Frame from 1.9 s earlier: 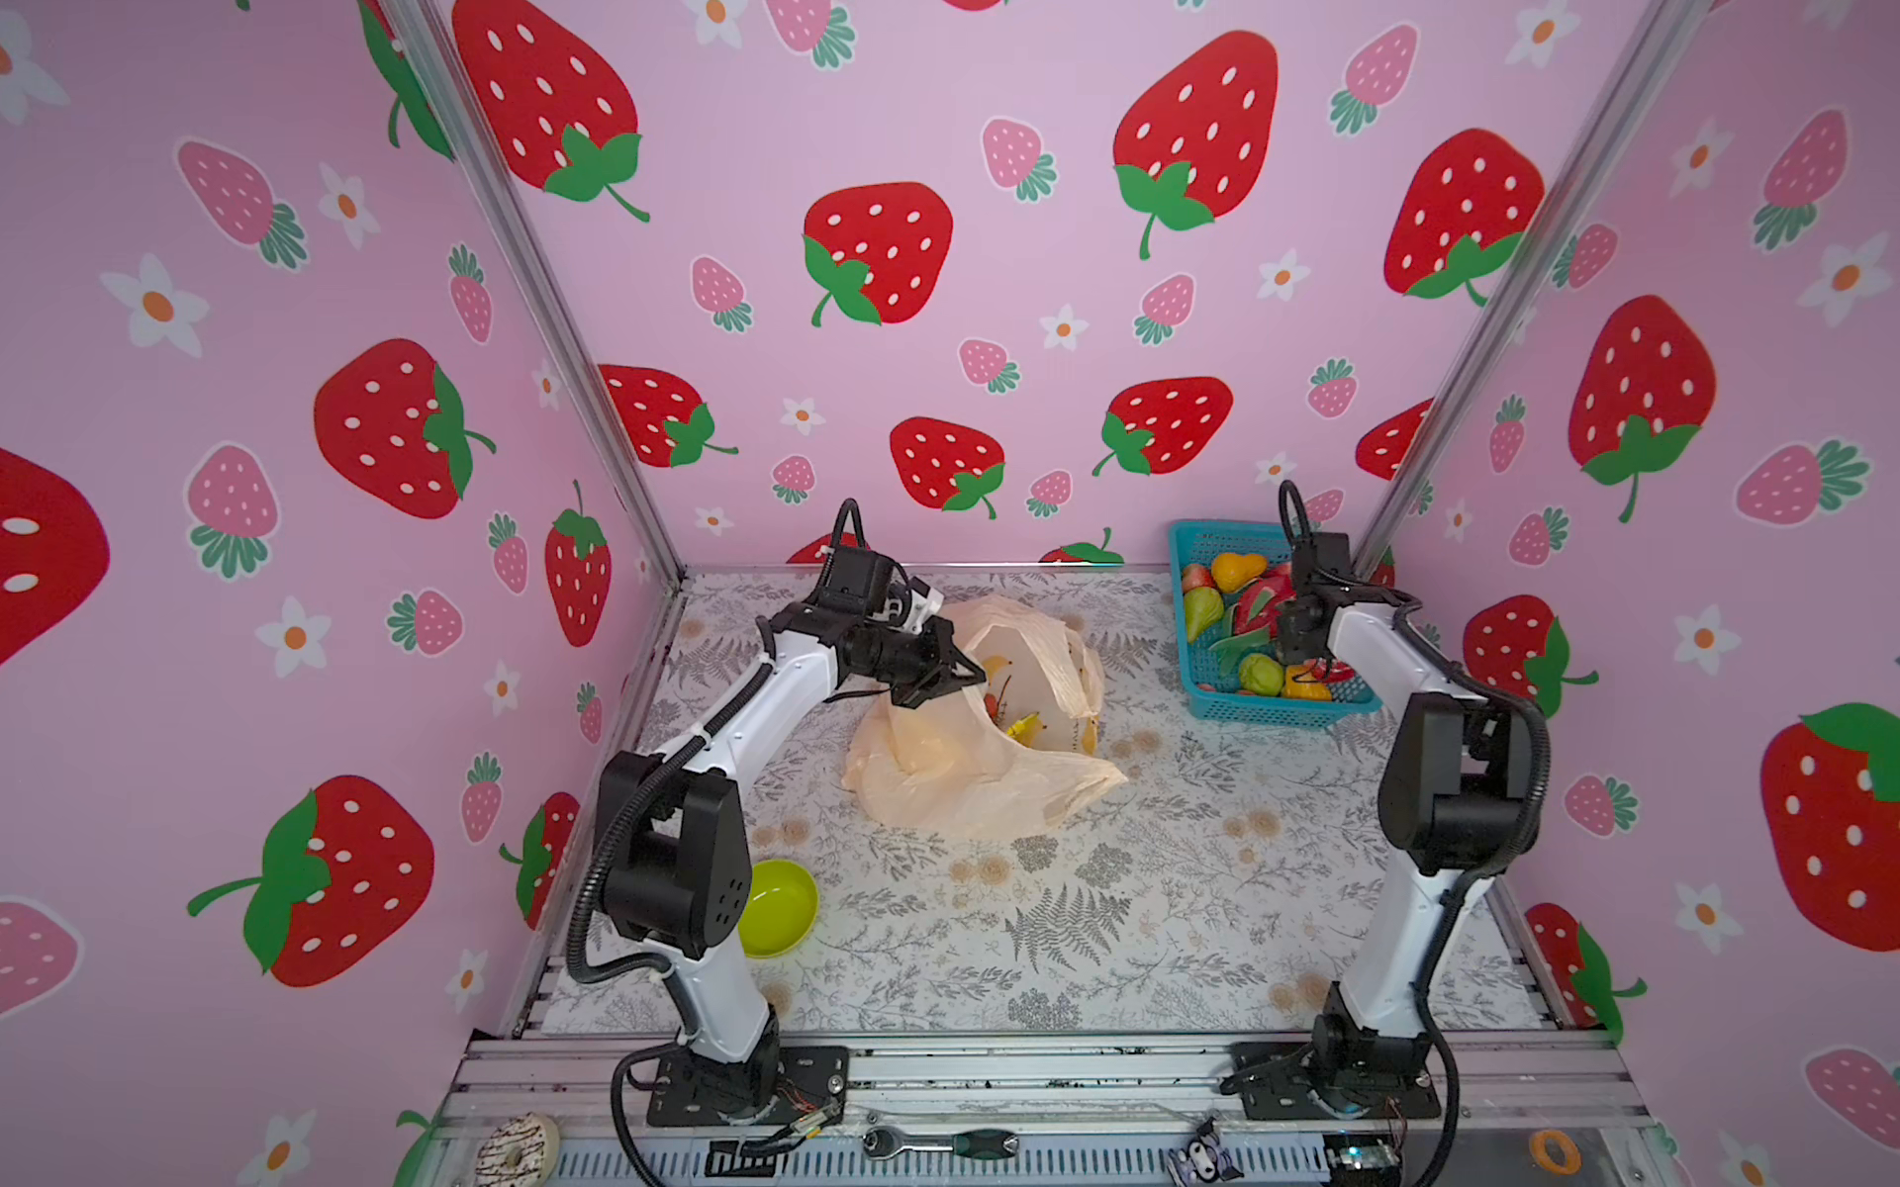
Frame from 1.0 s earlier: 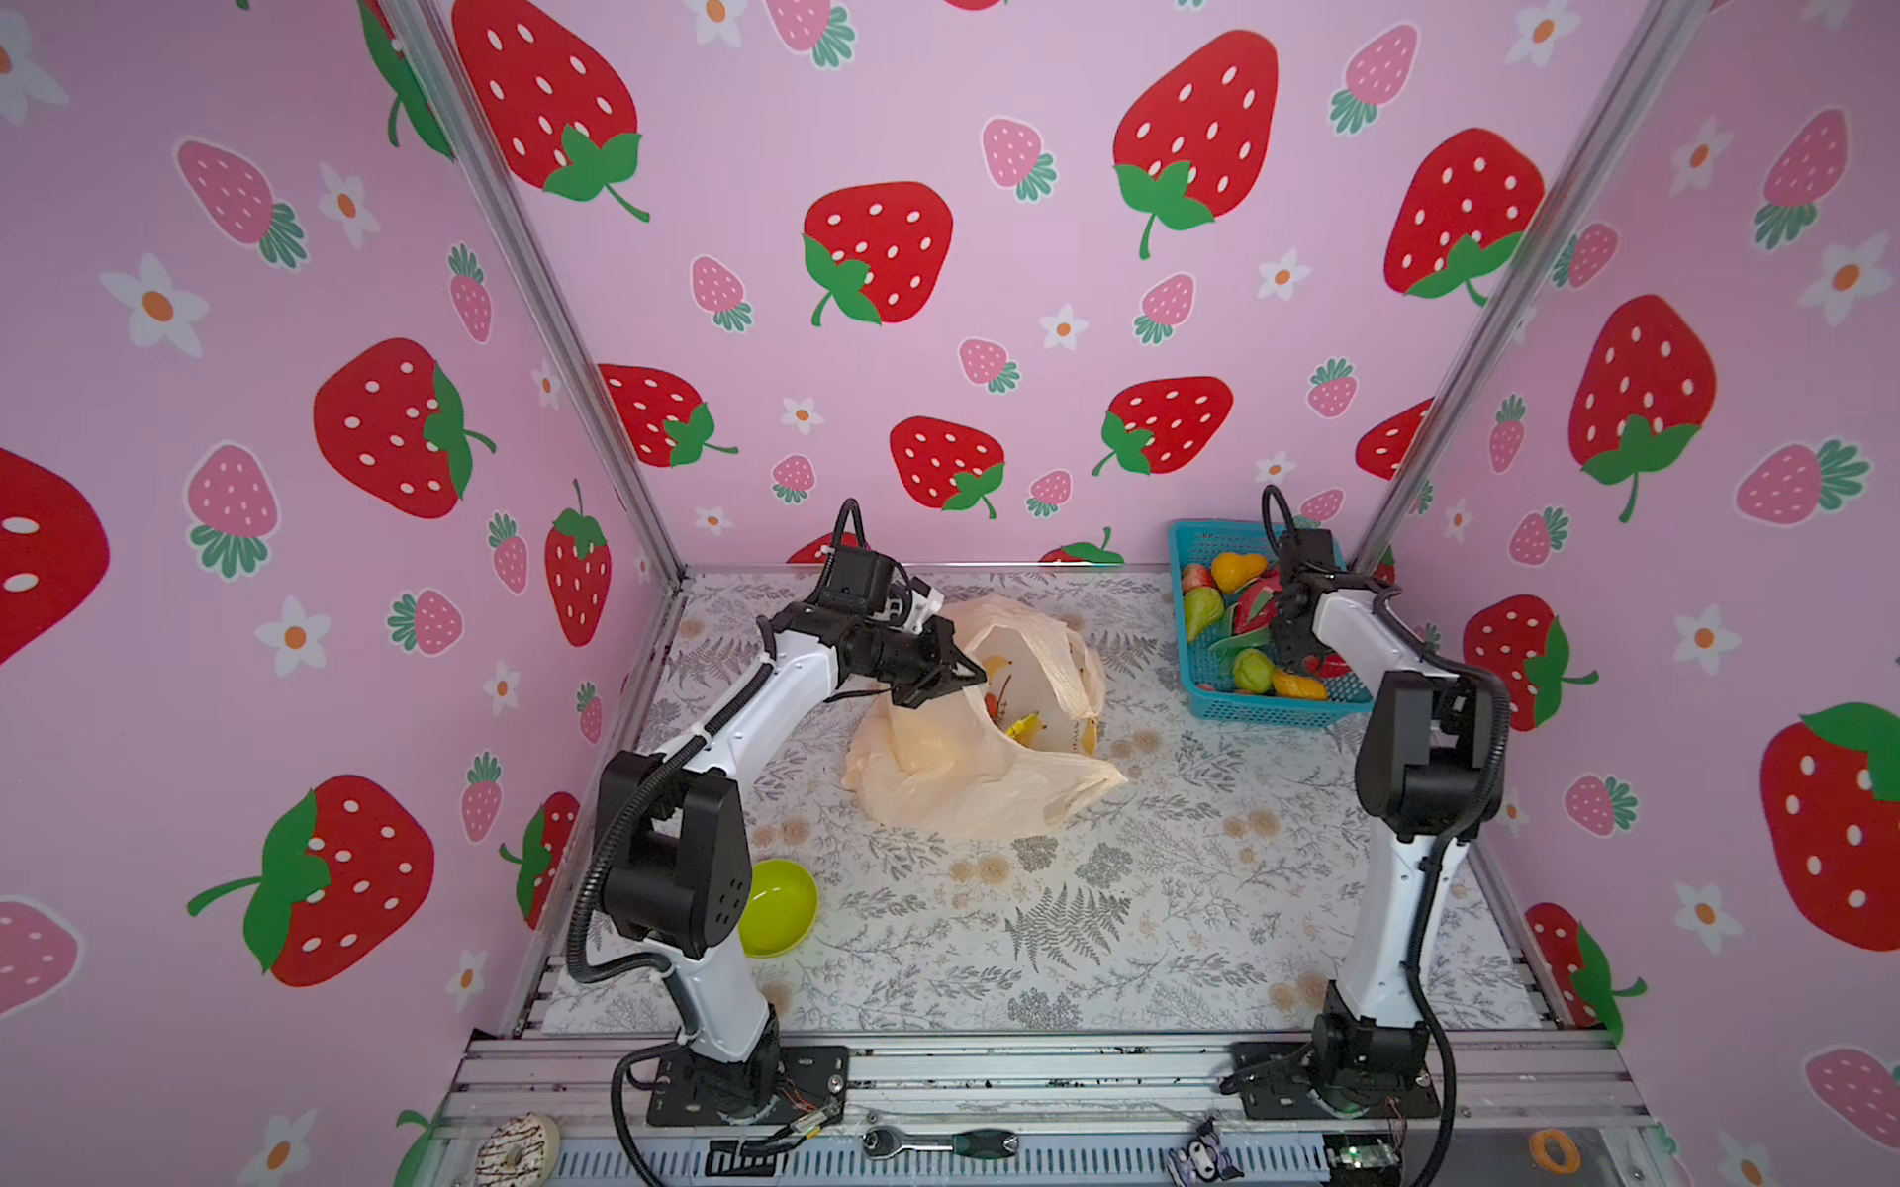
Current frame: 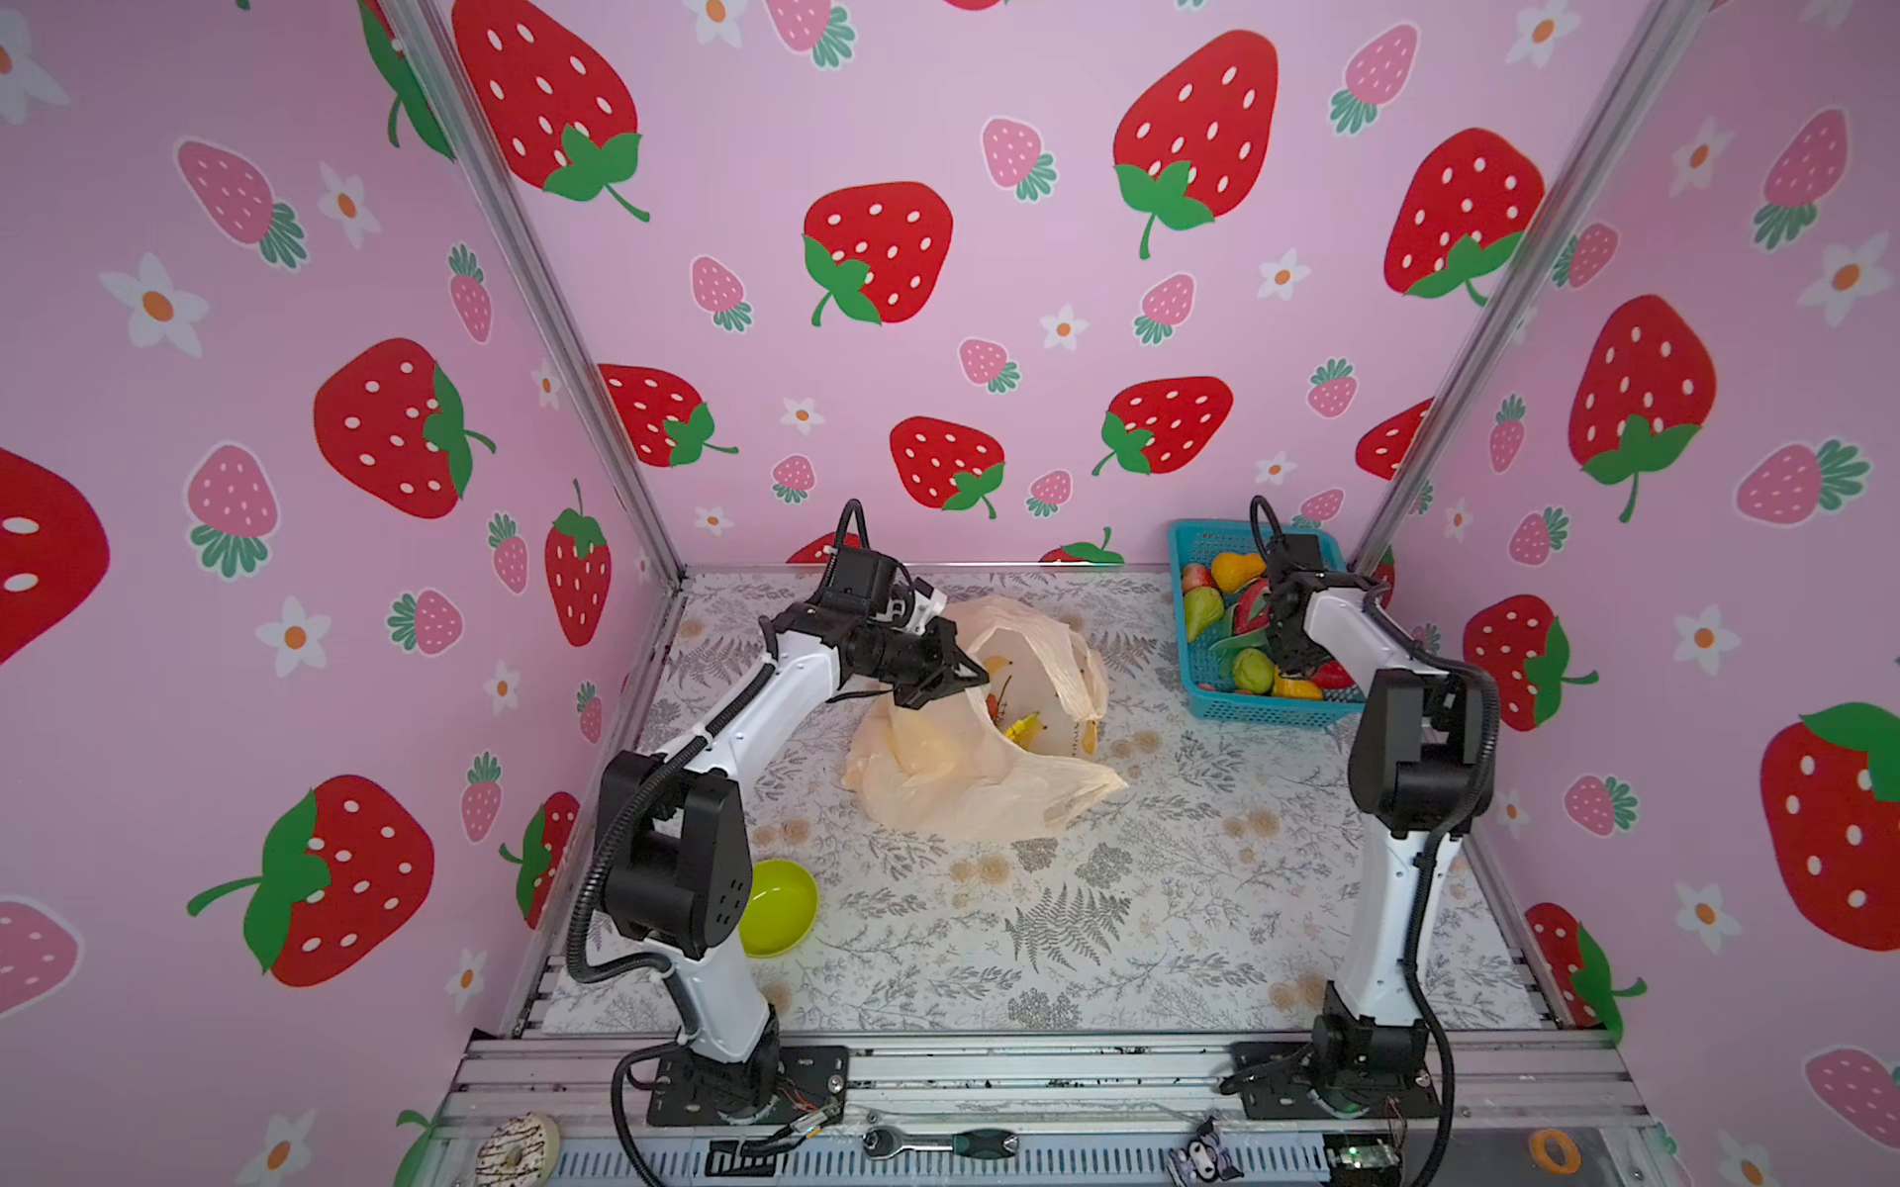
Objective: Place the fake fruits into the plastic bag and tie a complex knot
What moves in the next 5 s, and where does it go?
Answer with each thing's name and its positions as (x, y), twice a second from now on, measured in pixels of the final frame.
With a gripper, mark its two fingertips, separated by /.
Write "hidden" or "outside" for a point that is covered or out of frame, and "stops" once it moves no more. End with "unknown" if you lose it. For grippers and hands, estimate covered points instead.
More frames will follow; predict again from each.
red mango: (1324, 671) (1309, 654) (1265, 655) (1163, 723) (1079, 742) (1035, 736) hidden hidden hidden hidden hidden
robot's right gripper: (1307, 654)/(1342, 646) (1307, 624)/(1342, 620) (1235, 611)/(1266, 612) (1128, 708)/(1150, 705) (1070, 715)/(1086, 710) (1010, 715)/(1027, 712) (989, 726)/(1009, 724) (1025, 720)/(1049, 713) (1124, 695)/(1153, 688) (1243, 627)/(1291, 633) (1274, 647)/(1321, 651)

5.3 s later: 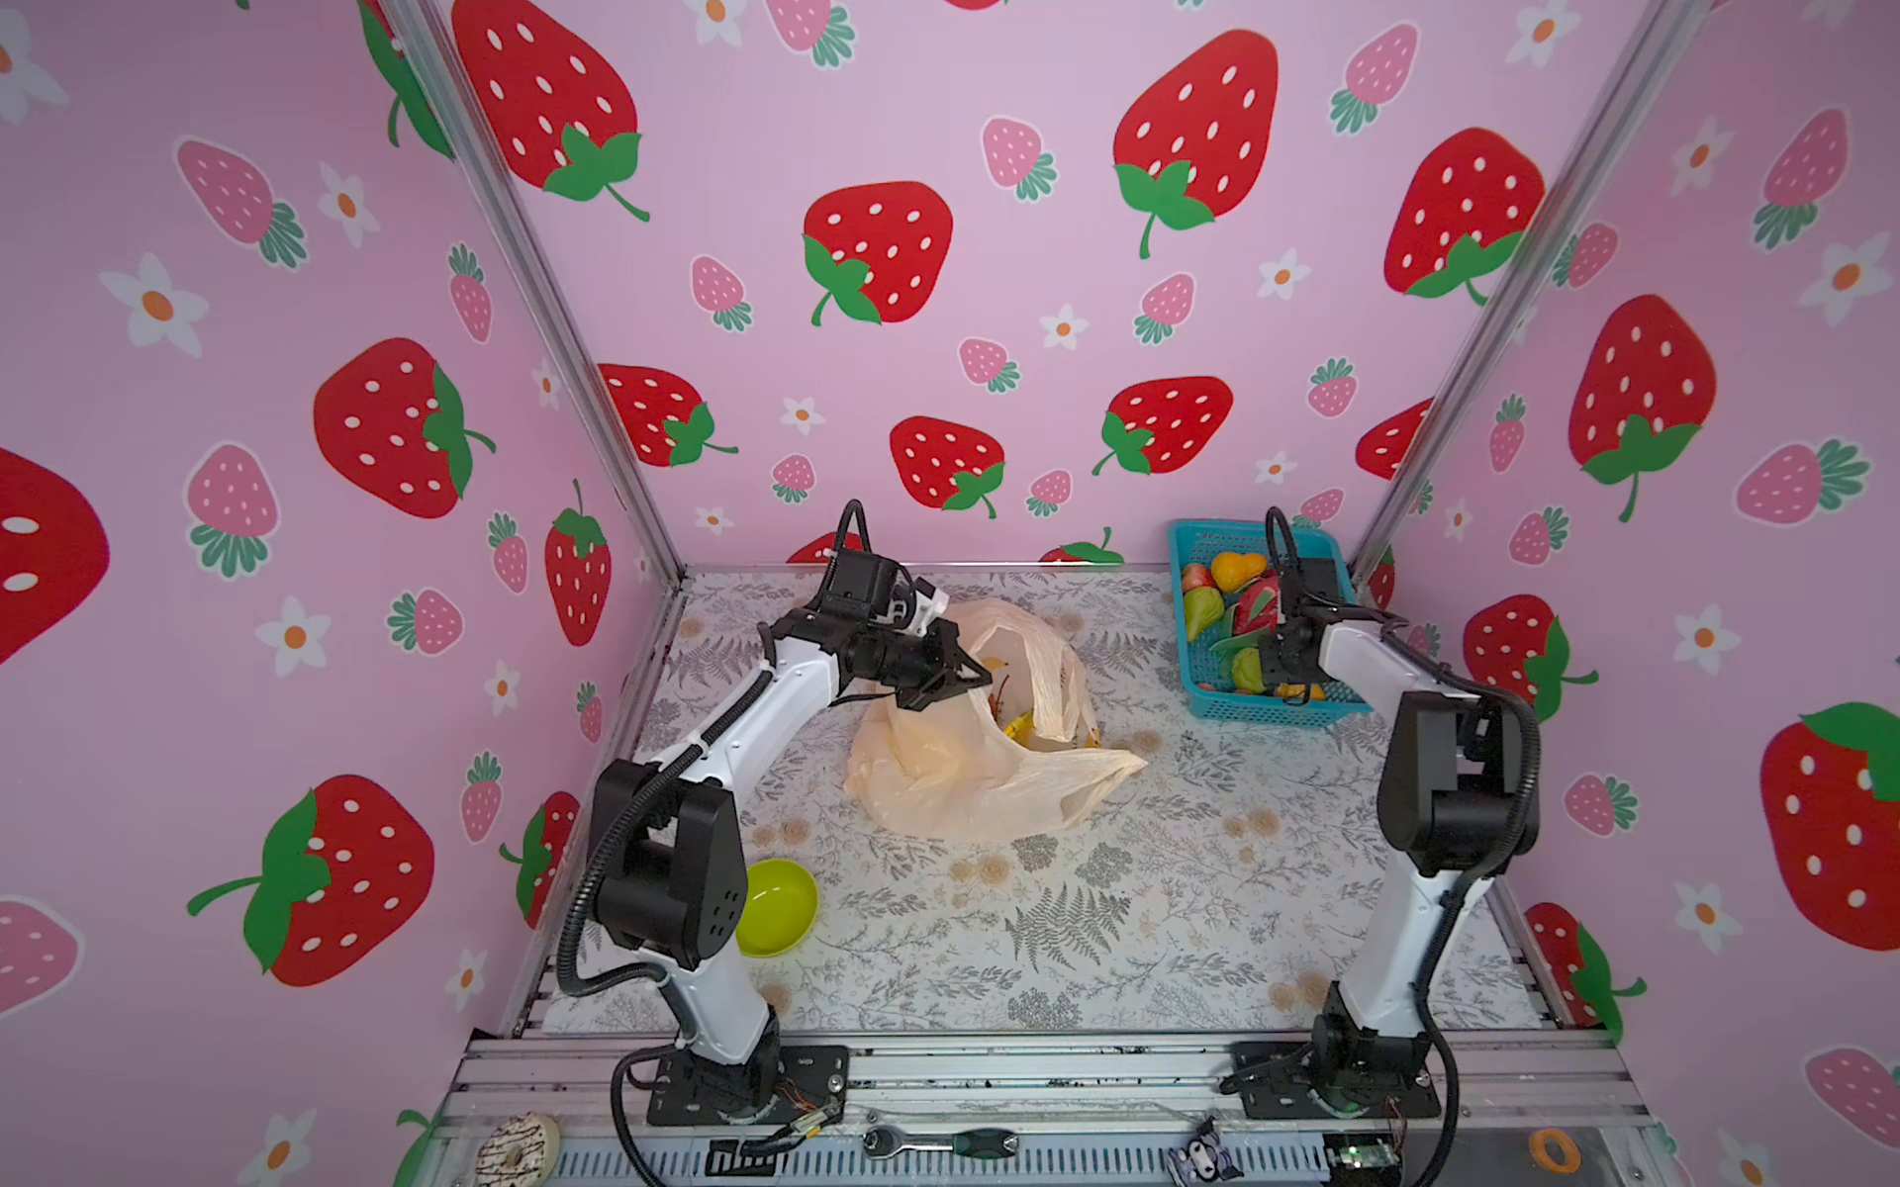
yellow-orange pear: (1294, 683) (1290, 669) (1273, 634) (1137, 690) (1060, 732) (1023, 716) (1013, 707) (1009, 715) stops
robot's right gripper: (1274, 661)/(1313, 662) (1282, 663)/(1302, 663) (1270, 599)/(1288, 599) (1114, 699)/(1125, 697) (1038, 726)/(1046, 724) (1020, 675)/(1028, 675) (1000, 684)/(1013, 686) (987, 713)/(1008, 712) (1055, 689)/(1078, 682) (1208, 624)/(1254, 629) (1253, 624)/(1306, 631)

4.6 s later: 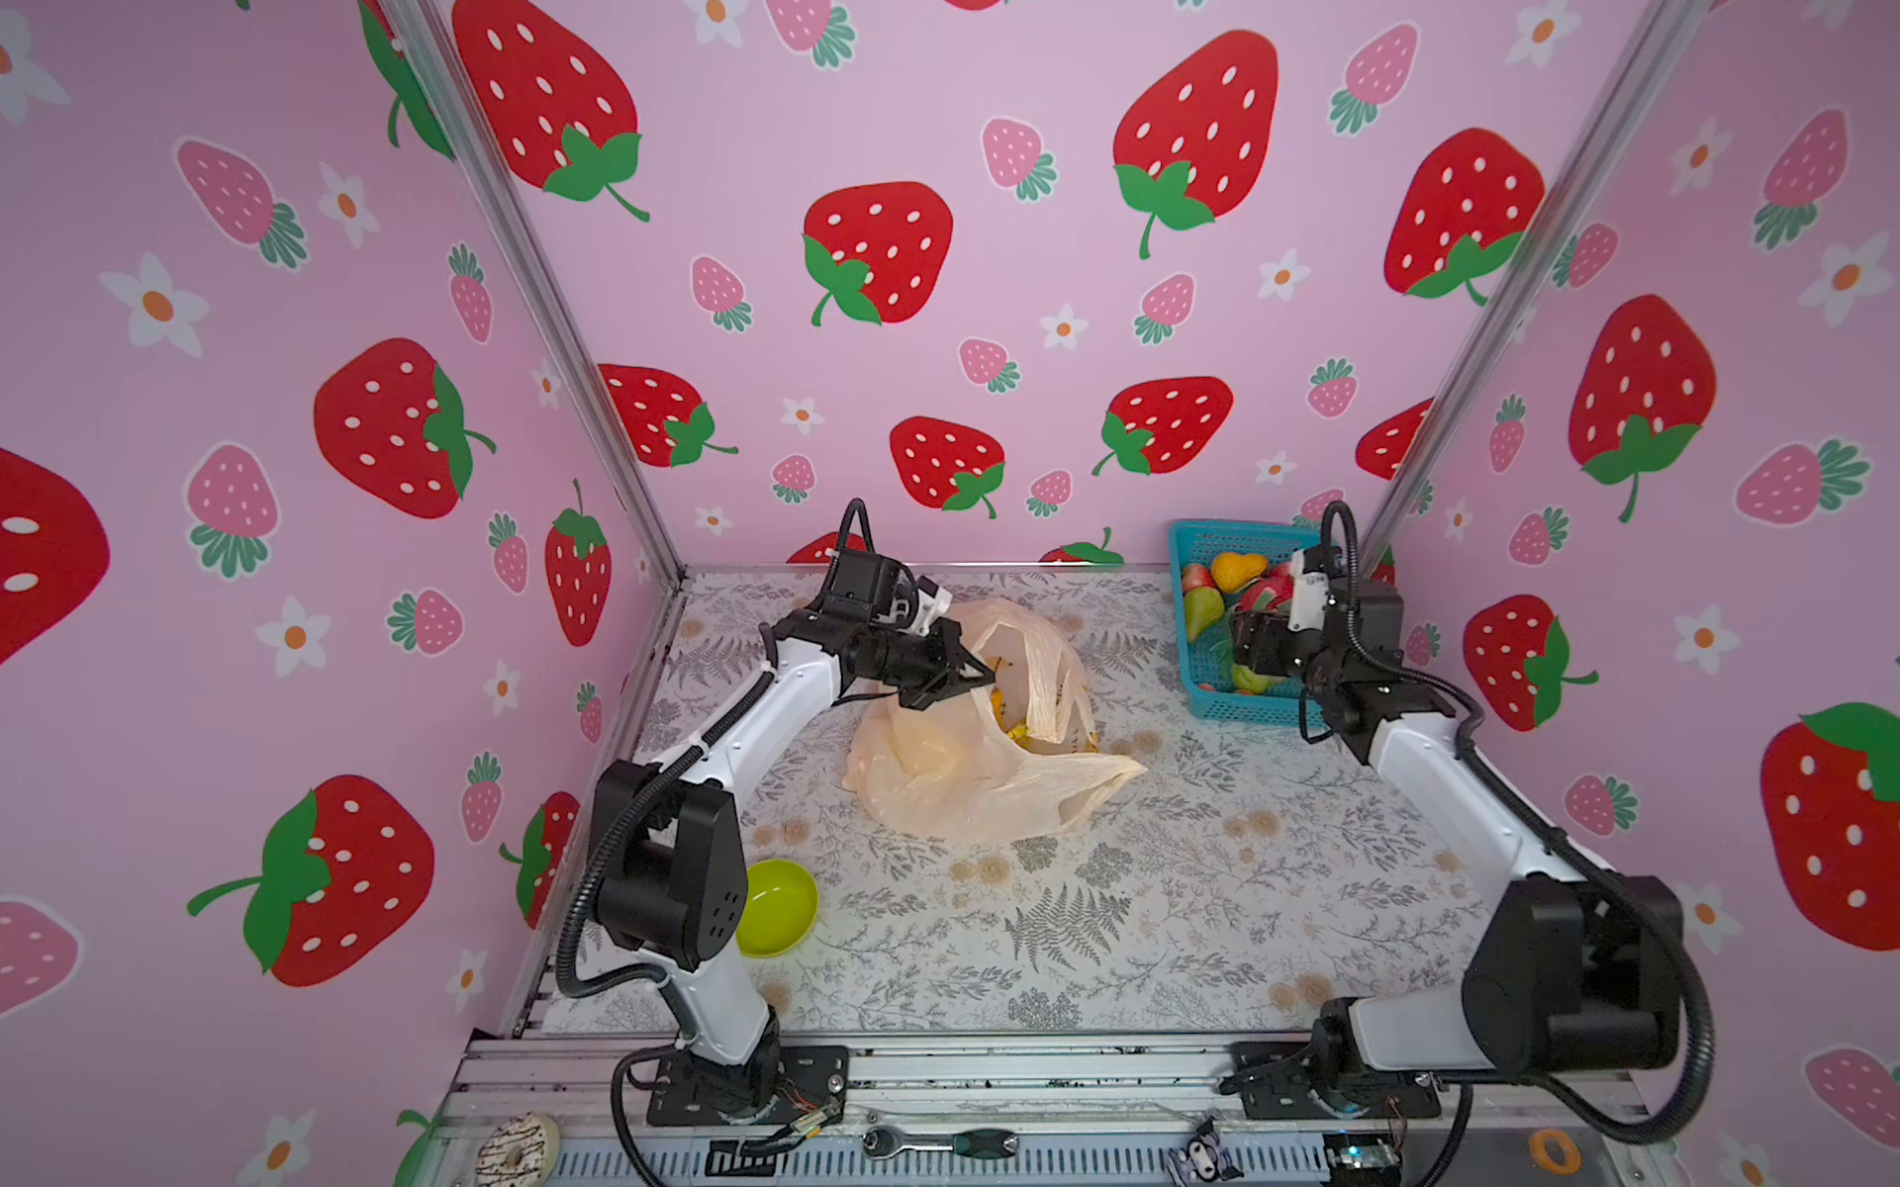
round green fruit: (1253, 671) (1253, 671) (1256, 674) (1261, 667) (1205, 647) (1098, 728) (1040, 742) hidden hidden hidden hidden
robot's right gripper: (1236, 613)/(1285, 622) (1247, 634)/(1301, 639) (1231, 656)/(1281, 656) (1237, 661)/(1275, 659) (1206, 601)/(1244, 599) (1065, 740)/(1087, 732) (1008, 740)/(1025, 735) (965, 711)/(984, 709) (976, 715)/(1003, 707) (1067, 704)/(1098, 690) (1221, 624)/(1270, 631)

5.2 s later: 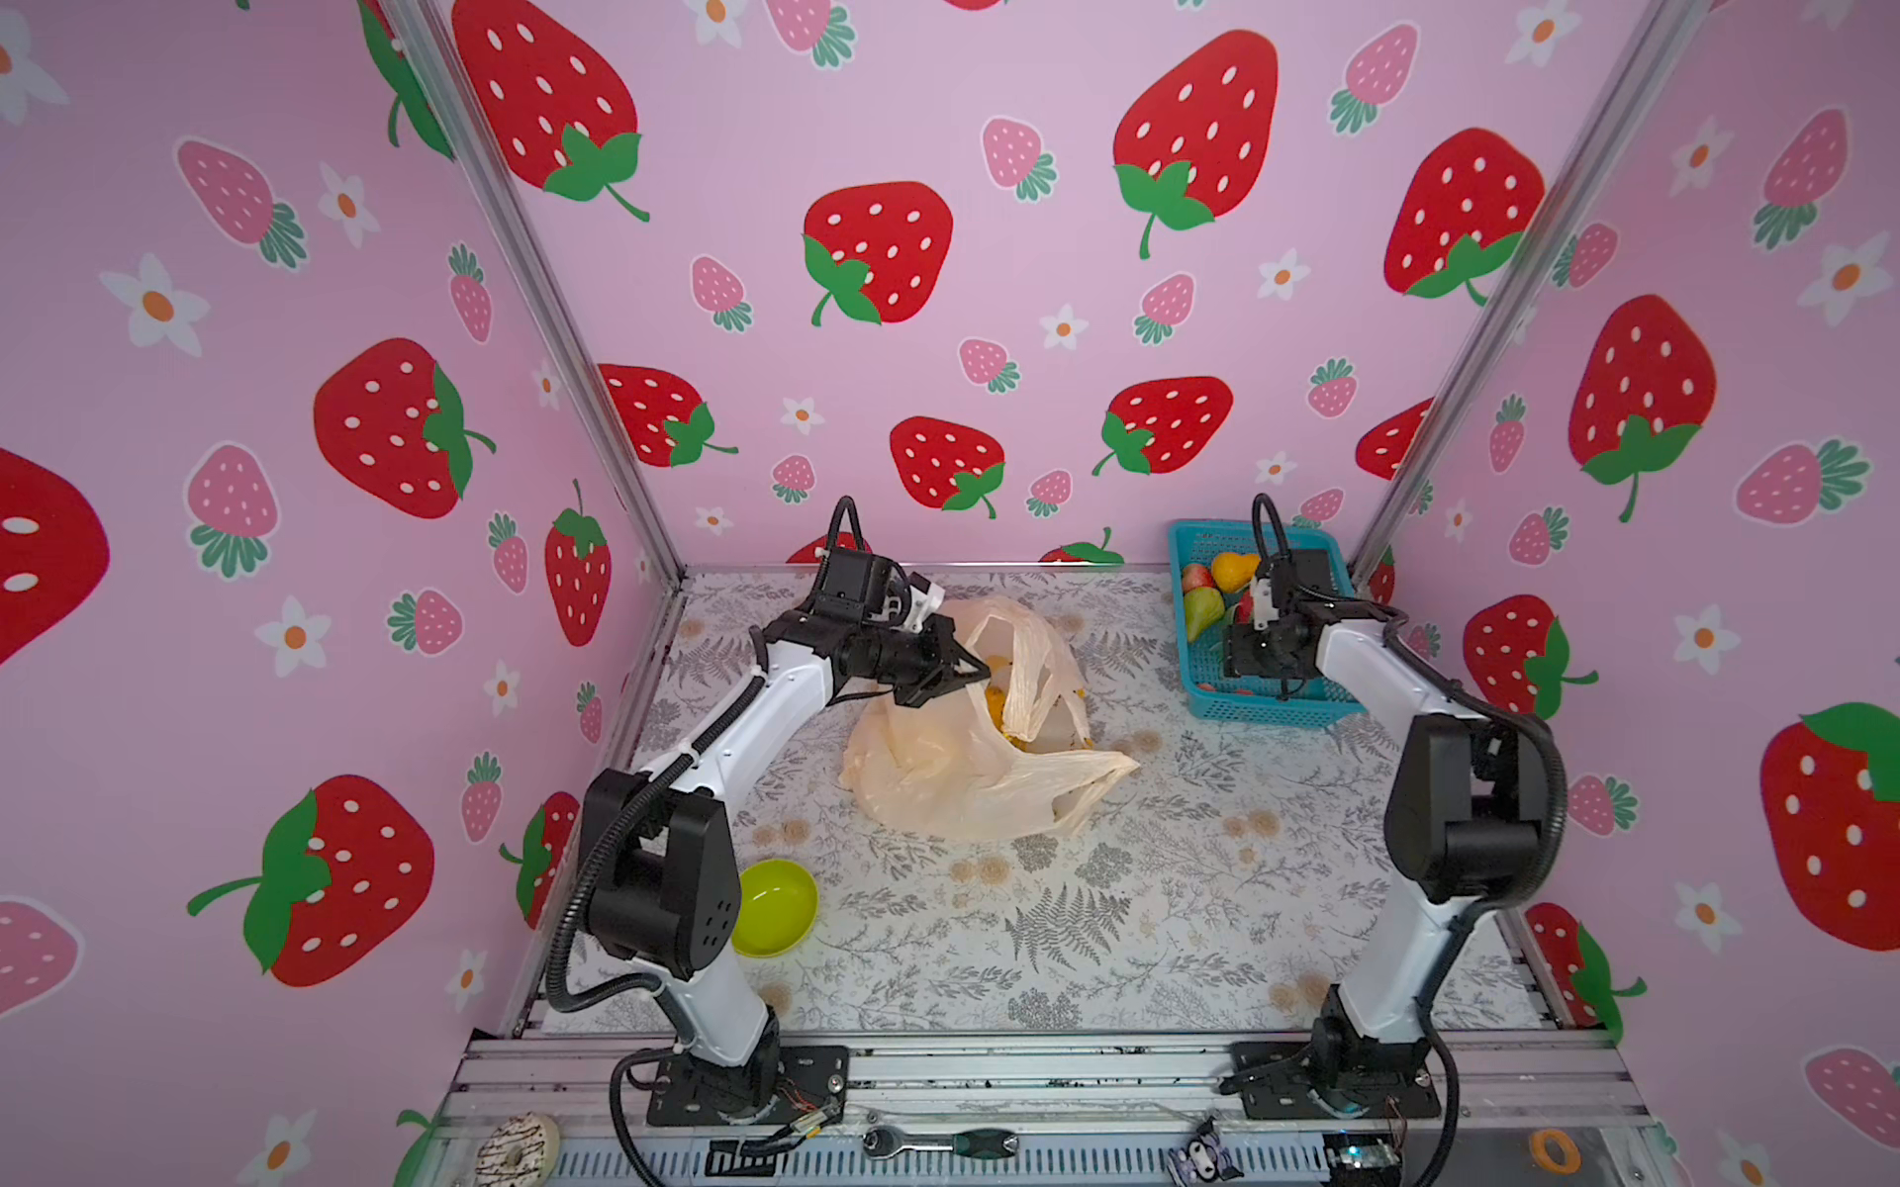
small red-orange fruit: hidden hidden hidden hidden (1170, 653) (1092, 744) (1027, 745) hidden hidden hidden hidden
robot's right gripper: (1228, 651)/(1273, 657) (1229, 680)/(1268, 683) (1227, 693)/(1261, 695) (1235, 686)/(1257, 687) (1161, 644)/(1180, 643) (1063, 752)/(1077, 746) (994, 739)/(1007, 733) (960, 729)/(984, 722) (998, 738)/(1026, 721) (1052, 743)/(1096, 704) (1000, 725)/(1041, 670)

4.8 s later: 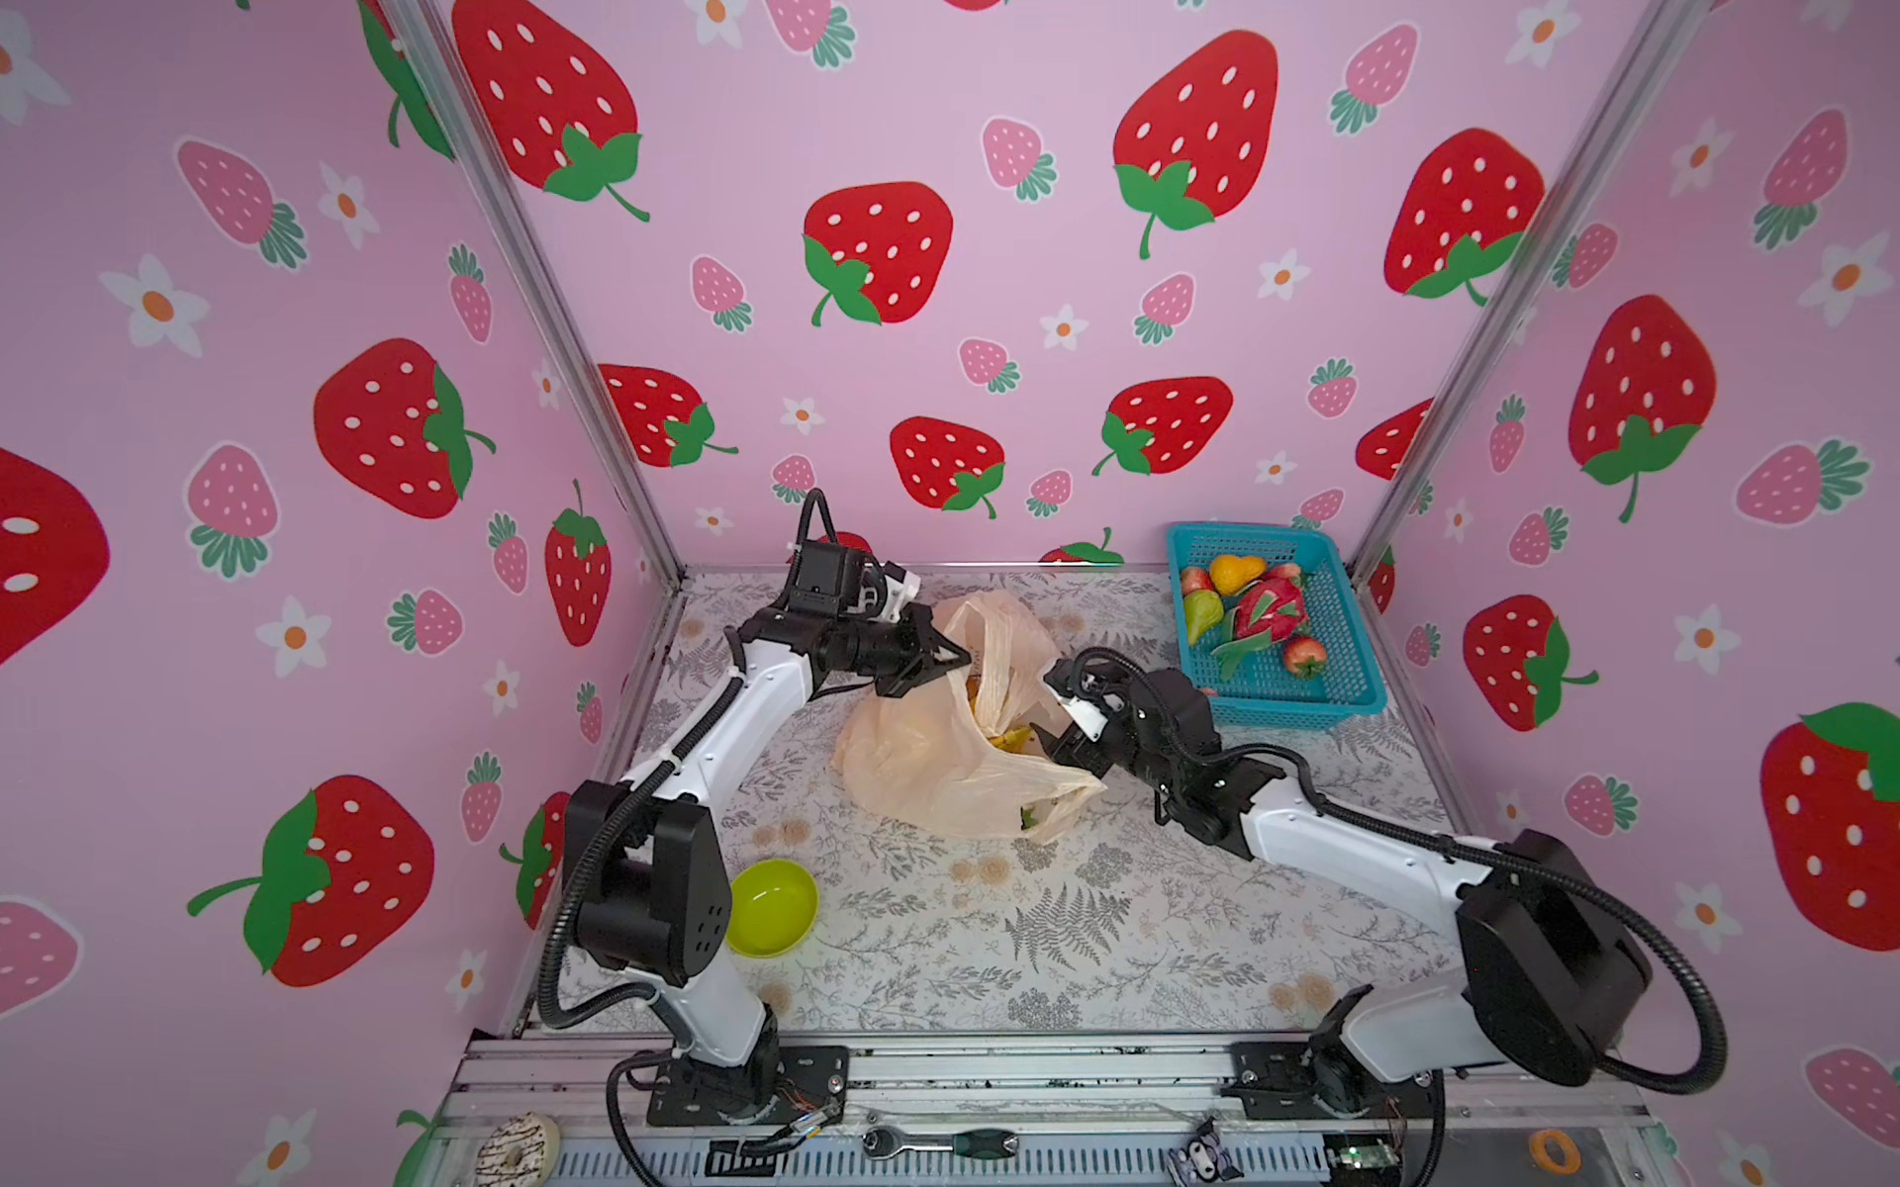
translucent beige plastic bag: (962, 724) (959, 728) (956, 732) (961, 733) (965, 732) (965, 729) (966, 723) (971, 715) (1024, 718) stops
robot's left gripper: (969, 658)/(969, 658) (969, 658)/(969, 658) (954, 660)/(965, 652) (902, 635)/(934, 621) (991, 733)/(1029, 749) (1049, 807)/(1083, 851) (1077, 802)/(1094, 850) (1069, 773)/(1070, 774) (911, 575)/(912, 576) (921, 574)/(923, 575) (921, 559)/(922, 559)
robot's right gripper: (1026, 722)/(1071, 672) (990, 704)/(1015, 670) (1027, 680)/(1027, 680) (1046, 682)/(1046, 682) (1054, 684)/(1054, 684) (1061, 677)/(1061, 677) (1065, 677)/(1065, 677) (1083, 665)/(1083, 665) (1153, 613)/(1153, 613) (1185, 626)/(1185, 626) (1177, 642)/(1178, 642)

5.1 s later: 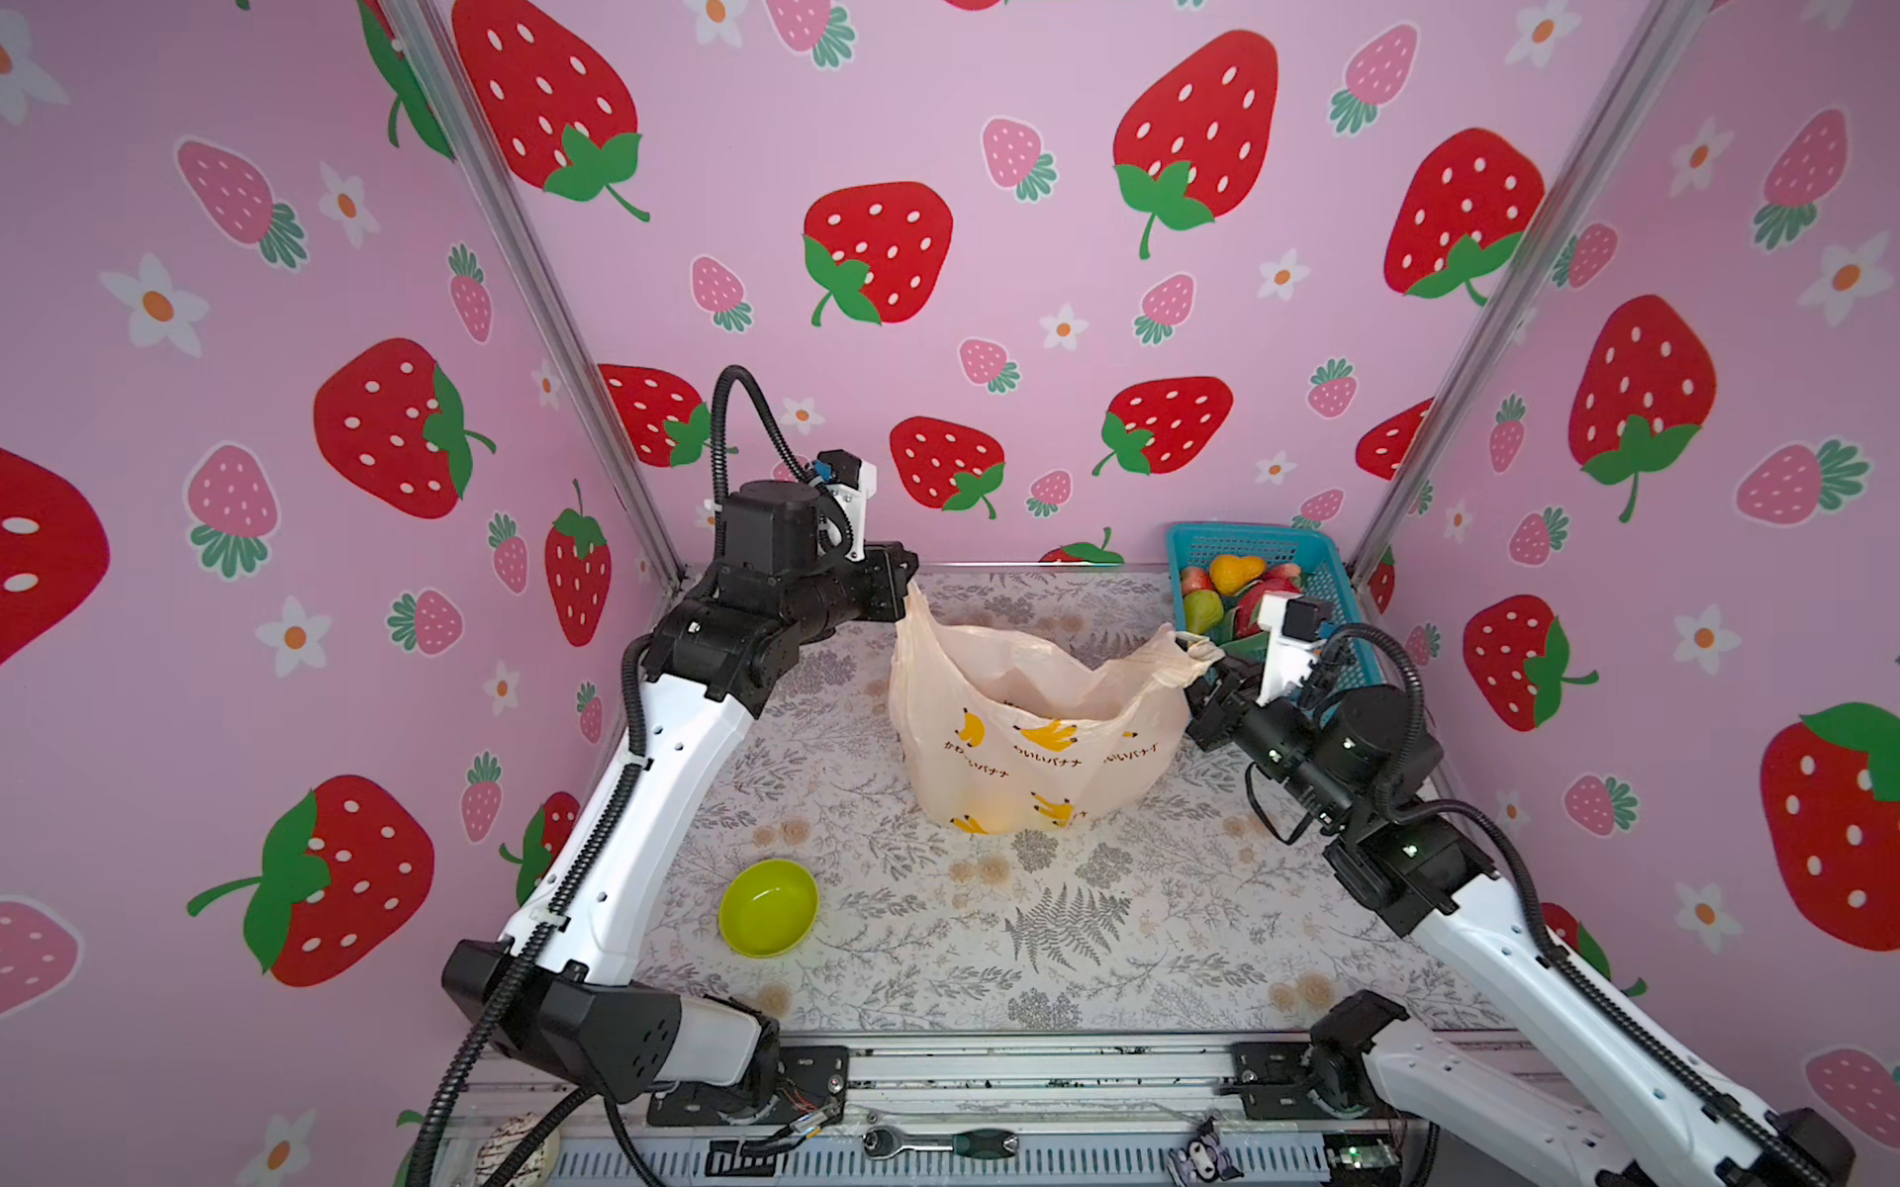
robot's left gripper: (915, 561)/(916, 561) (914, 591)/(915, 591) (918, 598)/(919, 598) (919, 595)/(920, 595) (921, 594)/(922, 594) (920, 594)/(921, 594) (931, 599)/(932, 598) (937, 595)/(937, 595) (909, 604)/(934, 603) (925, 623)/(959, 629) (952, 613)/(953, 613)
robot's right gripper: (1173, 649)/(1174, 648) (1136, 665)/(1159, 661) (1094, 651)/(1155, 628) (1065, 597)/(1119, 564) (1029, 578)/(1079, 534) (962, 704)/(990, 640) (923, 715)/(947, 651) (914, 693)/(921, 663) (944, 713)/(944, 713) (945, 708)/(945, 708) (954, 697)/(969, 669)

